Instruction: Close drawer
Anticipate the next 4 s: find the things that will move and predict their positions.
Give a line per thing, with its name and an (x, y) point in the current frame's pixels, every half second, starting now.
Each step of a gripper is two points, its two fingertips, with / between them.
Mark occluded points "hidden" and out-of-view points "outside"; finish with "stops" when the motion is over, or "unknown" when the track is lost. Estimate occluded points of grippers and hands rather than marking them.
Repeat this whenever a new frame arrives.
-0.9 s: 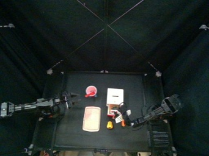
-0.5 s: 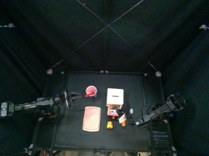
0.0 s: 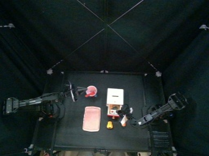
wooden drawer with red front: (114, 110) (114, 110) (114, 110) (114, 110) (114, 110) (114, 108) (115, 106) (115, 101) (115, 100)
robot's left gripper: (85, 89)/(86, 91) (102, 86)/(102, 88) (115, 85)/(117, 87) (116, 86)/(118, 88) stops
robot's right gripper: (117, 113)/(117, 112) (116, 117)/(116, 116) (116, 119)/(116, 118) (115, 121)/(116, 121) (115, 120)/(115, 119) (114, 117)/(114, 116) (115, 111)/(115, 111) (116, 106)/(116, 106) (116, 105)/(117, 105)

